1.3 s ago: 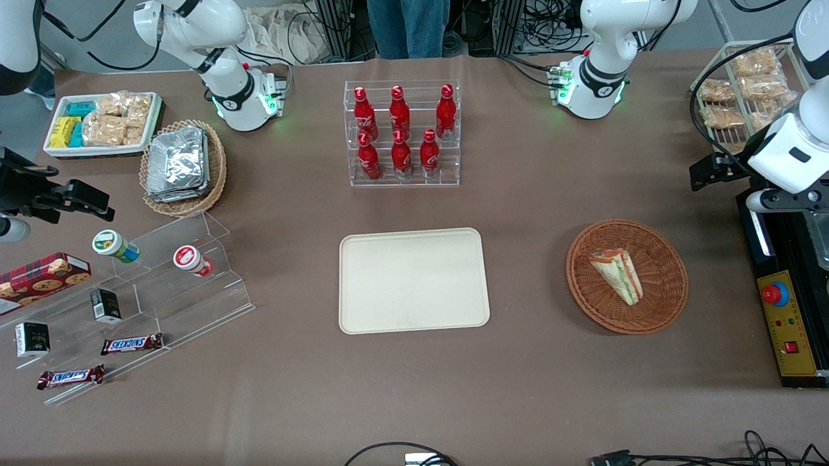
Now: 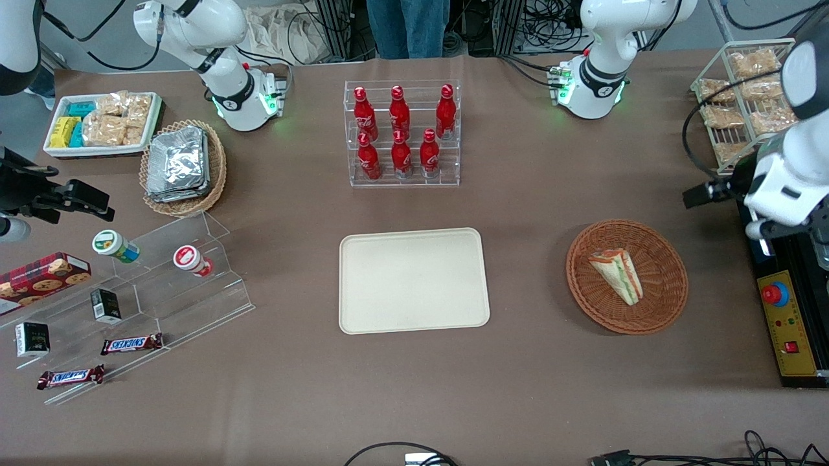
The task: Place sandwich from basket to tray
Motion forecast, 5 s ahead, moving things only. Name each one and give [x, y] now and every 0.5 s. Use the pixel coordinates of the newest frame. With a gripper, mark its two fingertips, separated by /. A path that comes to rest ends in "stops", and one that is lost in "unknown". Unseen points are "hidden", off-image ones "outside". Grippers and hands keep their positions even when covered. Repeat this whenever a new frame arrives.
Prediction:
wrapped triangular sandwich: [618, 274] [618, 274] [618, 274] [618, 274] [617, 274] [616, 274] [609, 269] [553, 269] hidden hidden hidden
gripper: [688, 202]/[736, 191] [655, 257]/[692, 240] [630, 282]/[662, 264] [603, 291]/[631, 272] [597, 287]/[623, 268] [613, 271]/[623, 264] [606, 268]/[613, 265] [544, 265]/[550, 264] [495, 266]/[502, 265] [470, 267]/[476, 266] [463, 267]/[470, 267]

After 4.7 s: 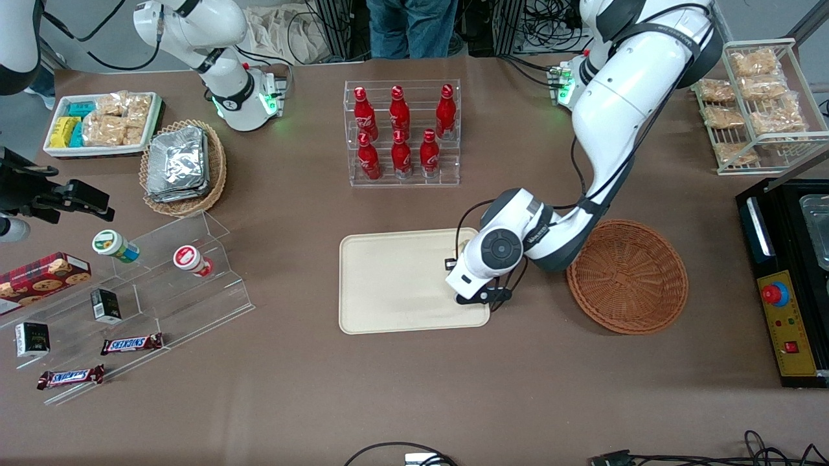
gripper: [463, 266]/[470, 265] [460, 269]/[475, 268] [461, 284]/[497, 280] [566, 274]/[608, 262] [680, 221]/[732, 212] [686, 194]/[741, 187] [678, 186]/[732, 178] [689, 183]/[741, 177] [685, 182]/[737, 177] stops

